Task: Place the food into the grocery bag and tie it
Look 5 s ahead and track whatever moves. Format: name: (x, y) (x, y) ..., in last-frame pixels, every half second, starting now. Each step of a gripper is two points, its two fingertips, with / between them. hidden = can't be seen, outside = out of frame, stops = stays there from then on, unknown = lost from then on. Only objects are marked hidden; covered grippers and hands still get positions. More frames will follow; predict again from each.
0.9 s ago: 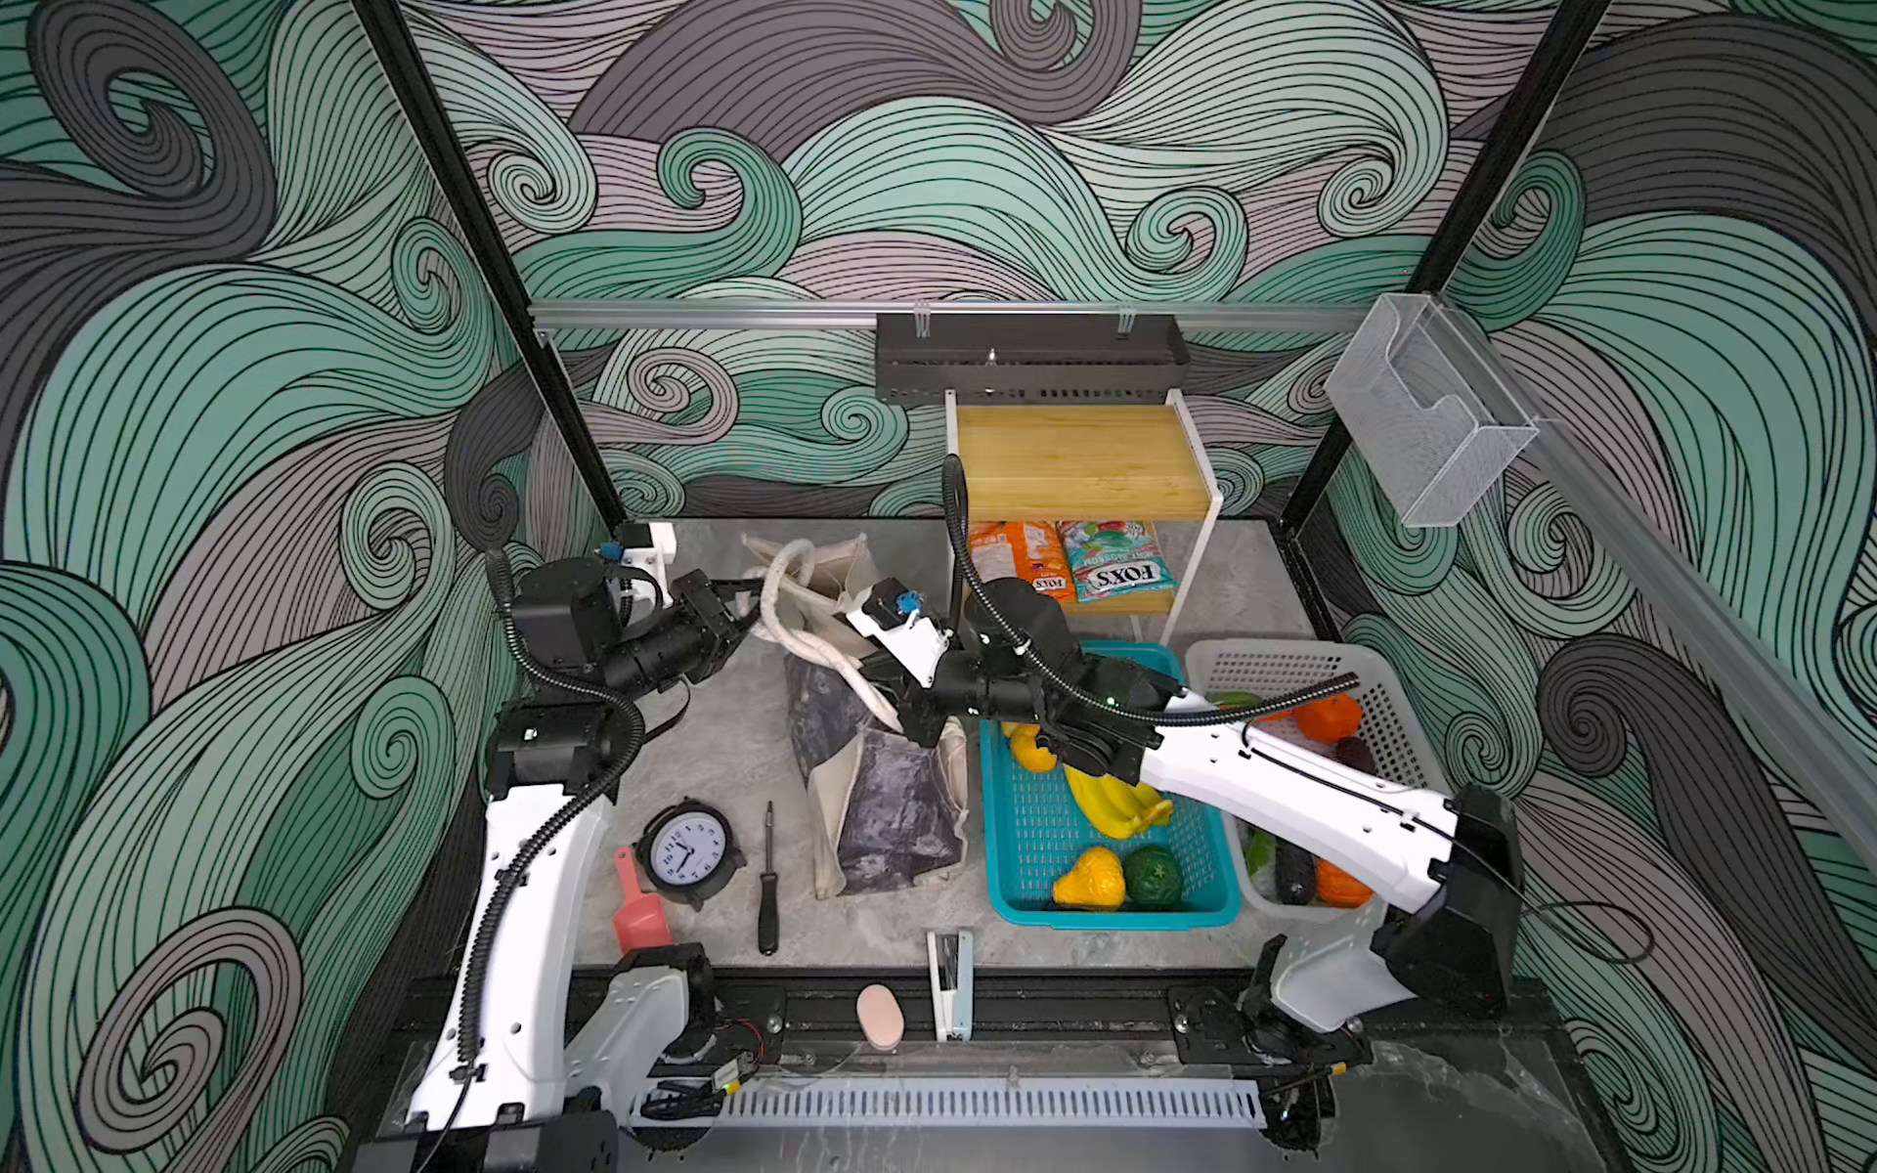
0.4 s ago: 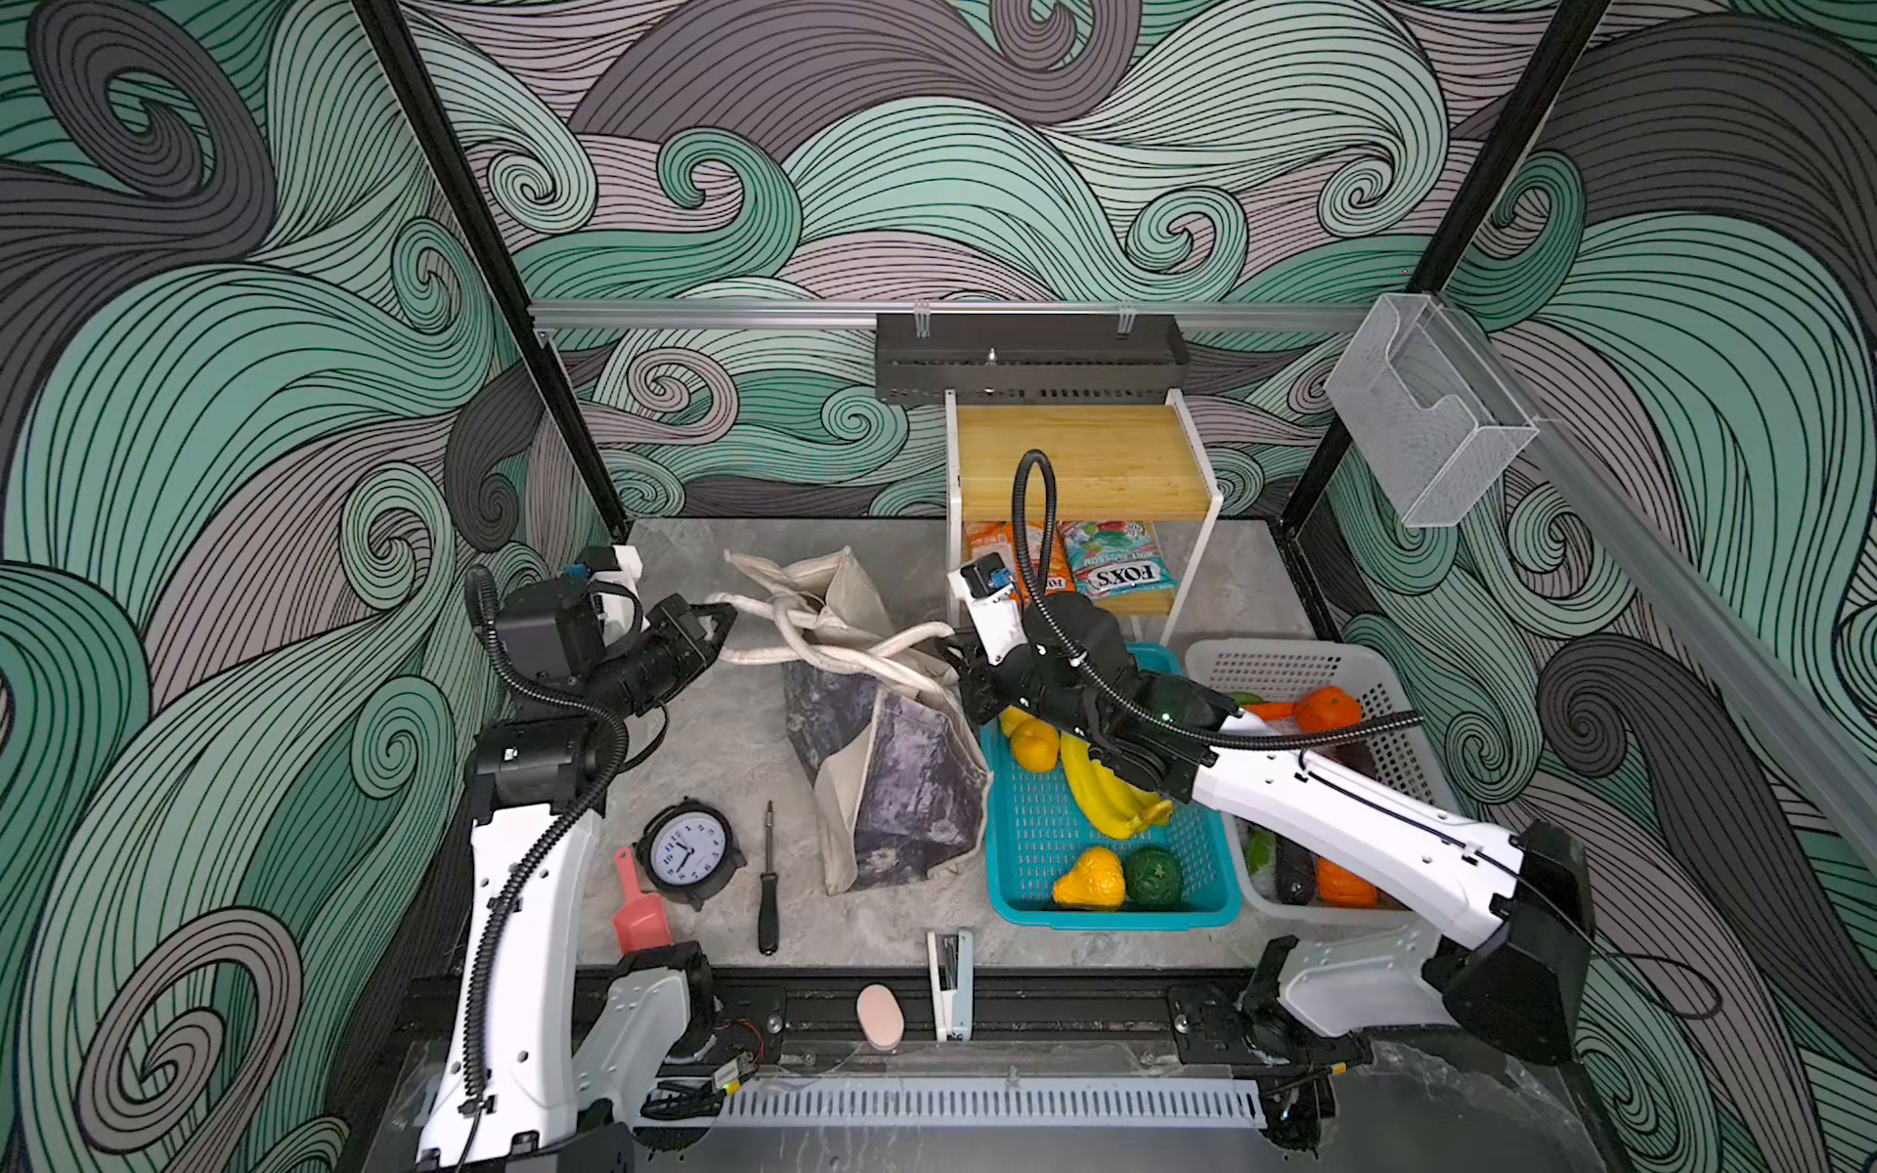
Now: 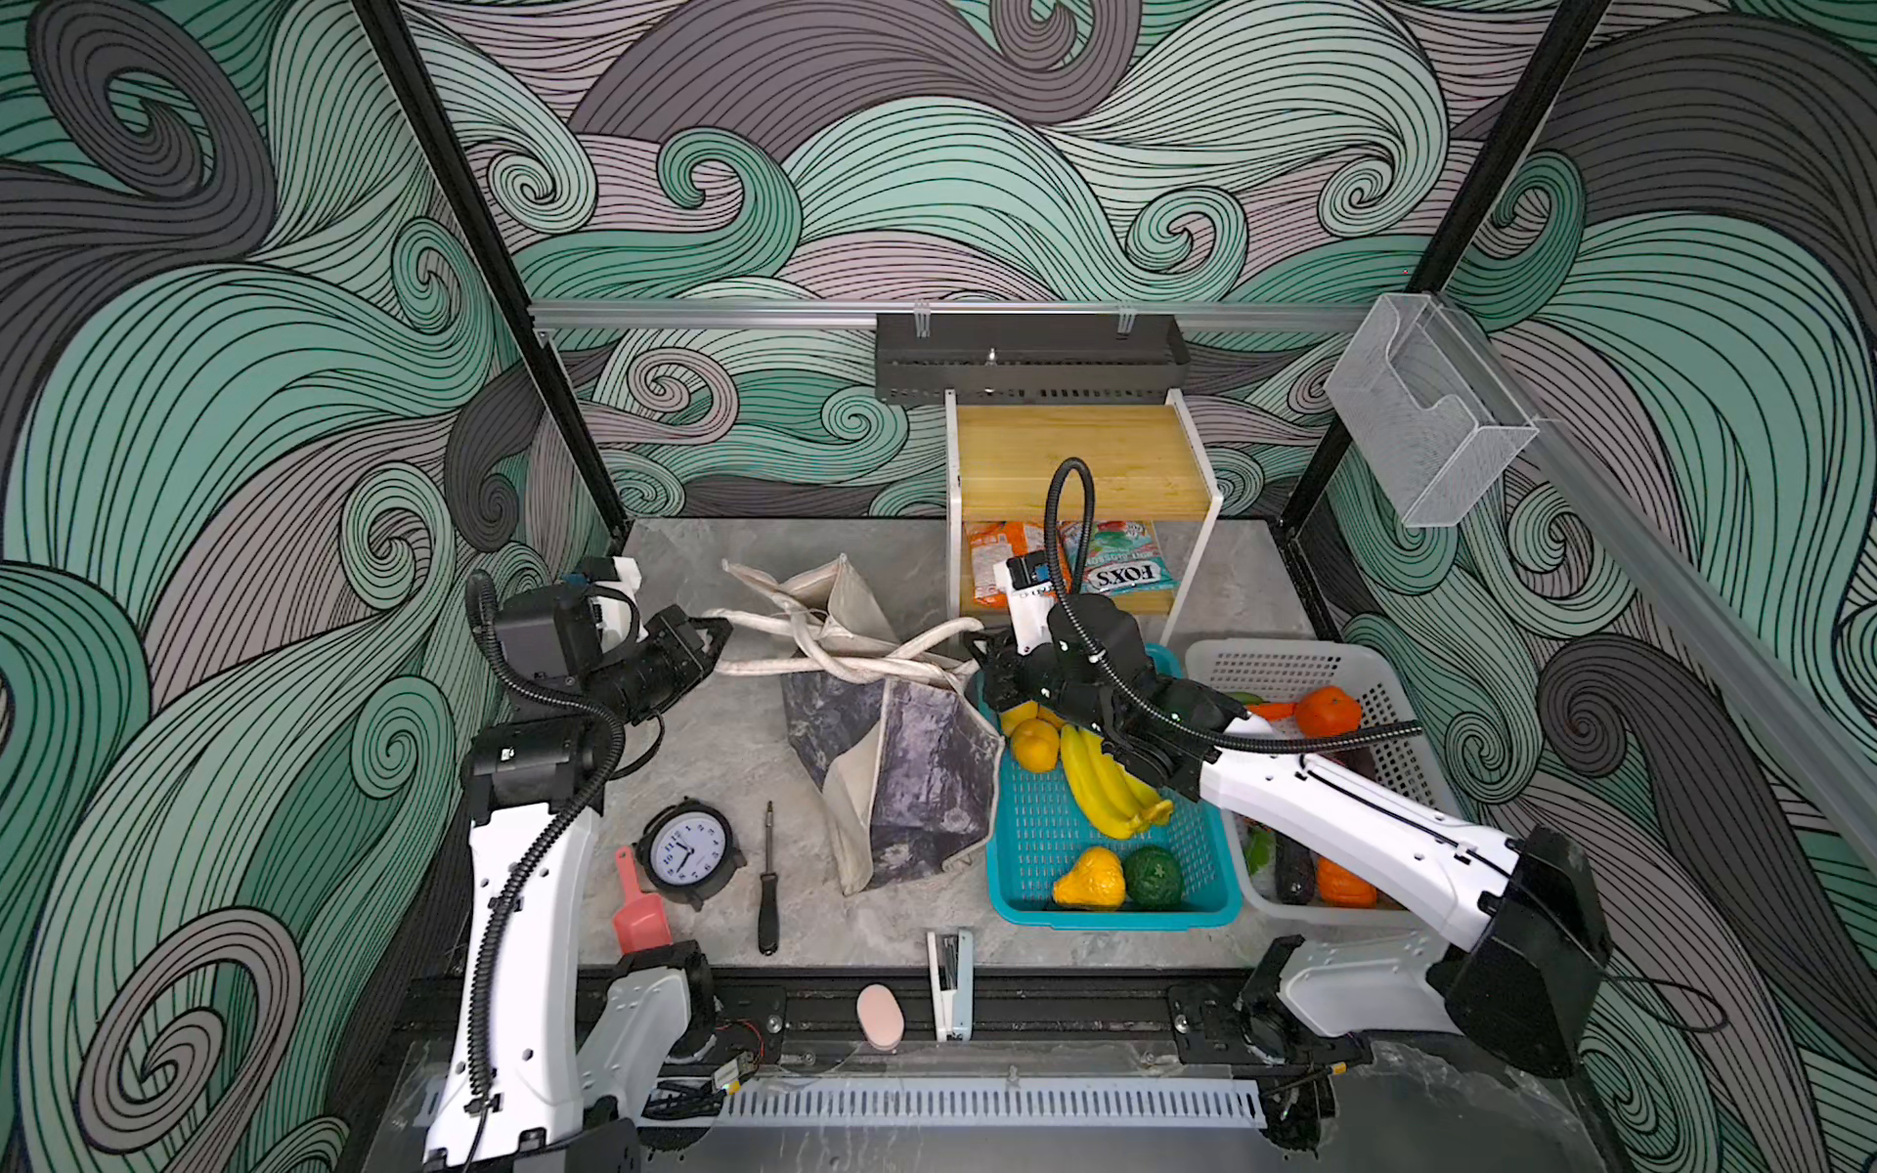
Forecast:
cream tote bag with purple print: (883, 730) (880, 724) (877, 704) (848, 677) (853, 680) stops
robot's left gripper: (715, 625)/(716, 623) (704, 618)/(705, 617) (693, 596)/(694, 595) (654, 590)/(655, 588) (659, 610)/(660, 609) (670, 616)/(674, 611) (632, 610)/(656, 582) (628, 634)/(672, 586) (700, 733)/(752, 694) (667, 694)/(735, 674) (648, 700)/(714, 682)
robot's right gripper: (972, 635)/(977, 634) (1004, 632)/(1009, 632) (995, 610)/(999, 610) (950, 579)/(955, 578) (962, 582)/(966, 582) (964, 578)/(971, 577) (994, 578)/(1032, 573) (1002, 596)/(1069, 581) (1149, 658)/(1223, 663) (1207, 679)/(1284, 698) (1200, 669)/(1275, 684)

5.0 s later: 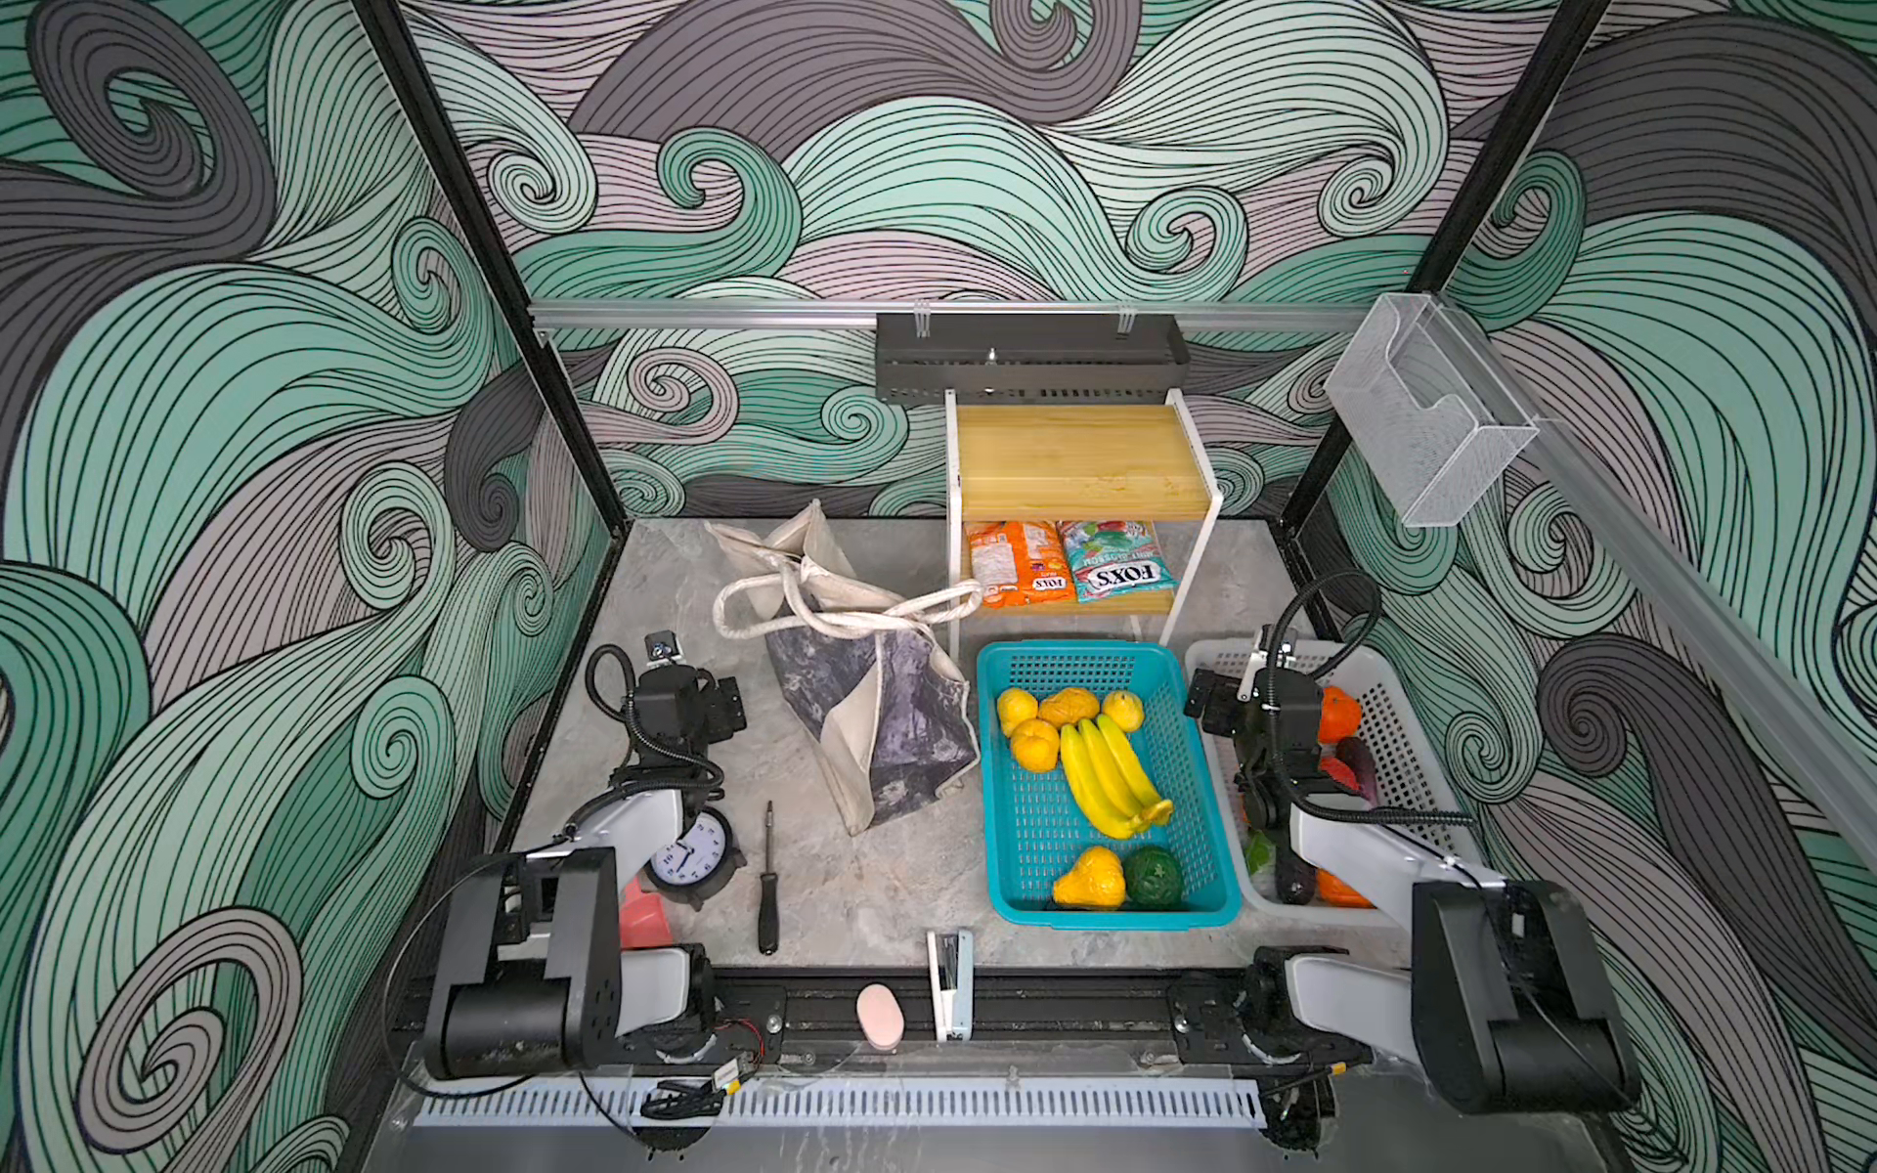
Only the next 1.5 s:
robot's right gripper: (1200, 669)/(1275, 684) (1188, 647)/(1261, 660) (1172, 645)/(1242, 651) (1170, 645)/(1241, 650)

